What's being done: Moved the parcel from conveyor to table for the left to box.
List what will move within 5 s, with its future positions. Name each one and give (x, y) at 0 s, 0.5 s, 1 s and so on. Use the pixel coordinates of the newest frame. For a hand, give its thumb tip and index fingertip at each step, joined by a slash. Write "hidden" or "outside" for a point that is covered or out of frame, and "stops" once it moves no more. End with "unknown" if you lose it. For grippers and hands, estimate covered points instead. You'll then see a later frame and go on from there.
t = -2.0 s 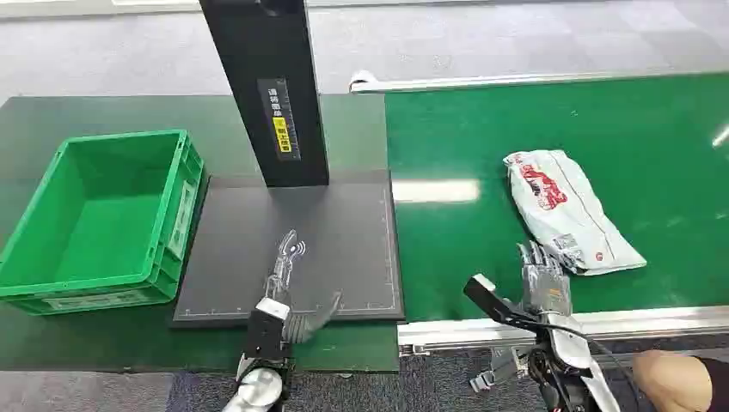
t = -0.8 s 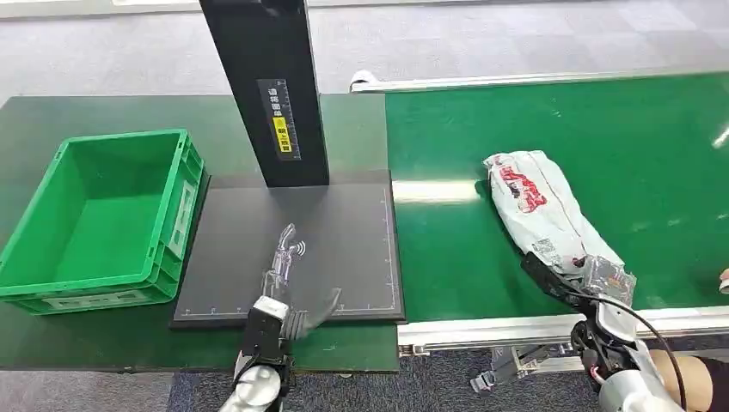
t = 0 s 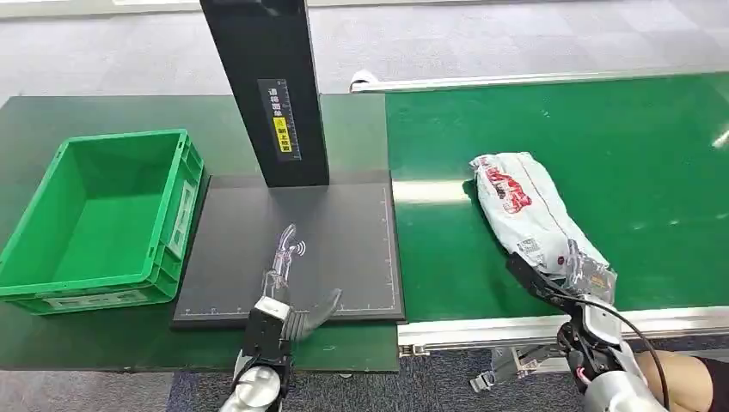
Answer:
white parcel bag with red print: (534, 215) (525, 215) (516, 215) (507, 216) (500, 215) (505, 212) (430, 202) (354, 193) (325, 206) (332, 241) (335, 250)
left robot hand: (339, 290)/(293, 225) (336, 289)/(289, 224) (336, 289)/(289, 224) (344, 292)/(300, 226) (349, 294)/(306, 226) (326, 277)/(275, 217) (293, 267)/(235, 213) (260, 257)/(196, 209) (248, 248)/(181, 204) (245, 252)/(179, 208) (253, 267)/(191, 214)
right robot hand: (547, 279)/(569, 241) (527, 271)/(546, 225) (505, 262)/(519, 216) (497, 266)/(494, 244) (497, 270)/(506, 253) (497, 253)/(502, 236) (439, 249)/(444, 225) (382, 245)/(386, 215) (336, 255)/(334, 206) (332, 265)/(350, 189) (439, 263)/(490, 187)

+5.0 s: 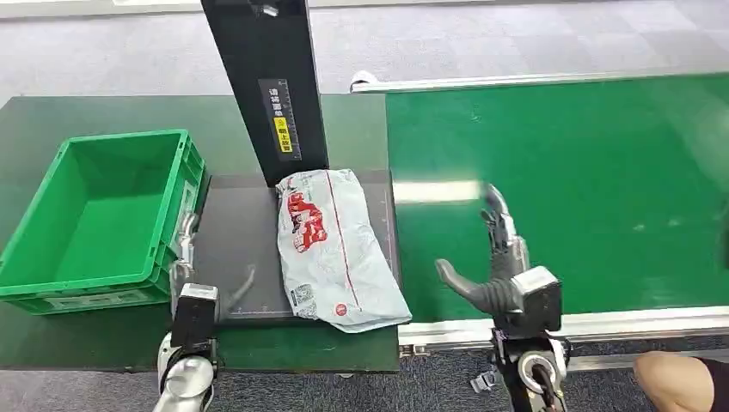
white parcel bag with red print: (335, 250) (335, 250) (334, 250) (332, 246) (326, 249) (320, 252) (248, 182) (118, 133) (59, 122) (61, 136) (88, 166)
white parcel bag with red print: hidden (727, 244) (724, 230) (723, 228) (720, 229) (716, 230) (712, 232) (707, 234) (702, 235) (695, 236) (688, 237)
left robot hand: (253, 267)/(191, 214) (338, 305)/(309, 223) (358, 322)/(345, 245) (351, 303)/(348, 271) (346, 295)/(344, 274) (343, 295)/(342, 274) (282, 250)/(277, 224) (165, 166)/(152, 144) (112, 136)/(96, 114) (112, 145)/(97, 118) (121, 163)/(95, 113)
right robot hand: (439, 263)/(490, 187) (491, 292)/(548, 230) (498, 296)/(558, 233) (497, 295)/(558, 232) (500, 294)/(563, 231) (501, 295)/(566, 232) (508, 304)/(575, 244) (522, 304)/(595, 248) (527, 298)/(601, 242) (524, 295)/(596, 239) (520, 297)/(591, 241)

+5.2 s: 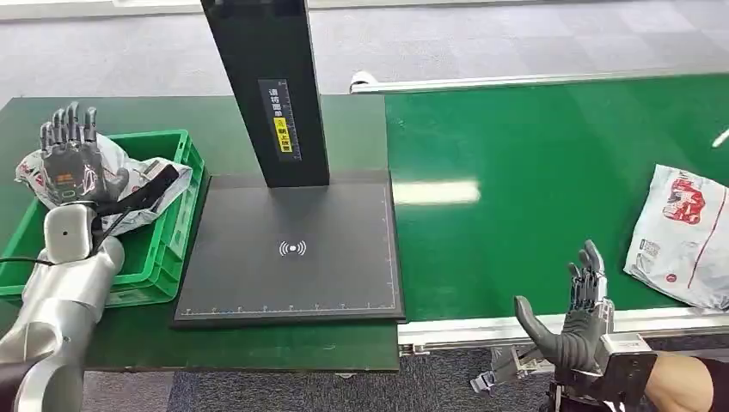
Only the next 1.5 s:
white parcel bag with red print: (686, 238) (679, 239) (671, 240) (665, 240)
left robot hand: (125, 172)/(91, 108) (146, 189)/(106, 129) (214, 238)/(163, 180) (269, 277)/(208, 222)
right robot hand: (518, 298)/(589, 241) (515, 302)/(584, 245) (488, 301)/(547, 243) (466, 300)/(517, 241)

